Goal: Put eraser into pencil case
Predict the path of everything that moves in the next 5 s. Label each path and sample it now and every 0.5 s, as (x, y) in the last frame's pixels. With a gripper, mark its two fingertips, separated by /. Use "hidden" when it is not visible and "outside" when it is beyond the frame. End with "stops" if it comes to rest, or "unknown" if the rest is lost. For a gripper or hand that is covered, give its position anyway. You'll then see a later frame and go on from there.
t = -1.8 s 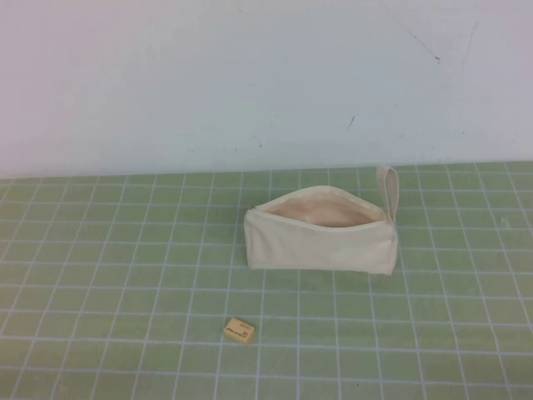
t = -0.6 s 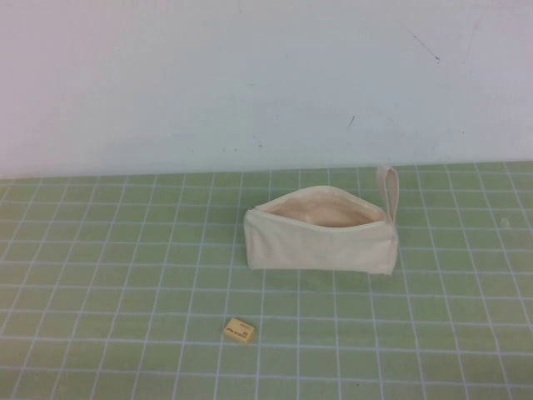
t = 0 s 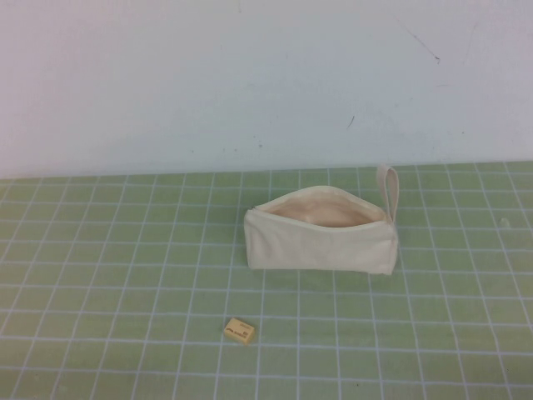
small yellow eraser: (240, 331) (240, 331) (240, 331) (240, 331) (240, 331) (240, 331) (240, 331) (240, 331) hidden (276, 258) hidden
robot's left gripper: outside outside outside outside outside (36, 265)/(36, 265) (190, 275)/(191, 275) (225, 298)/(259, 323) (234, 321)/(262, 338) (243, 315)/(262, 325) (317, 165)/(339, 173)

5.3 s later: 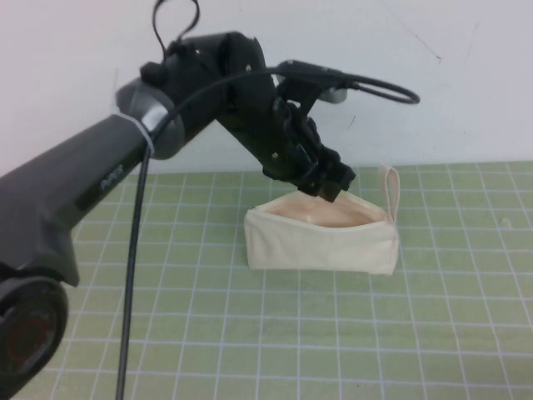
robot's left gripper: (319, 179)/(340, 186) (314, 143)/(319, 145) outside (146, 129)/(146, 129) (100, 287)/(100, 287) (45, 334)/(45, 334) outside outside outside stops

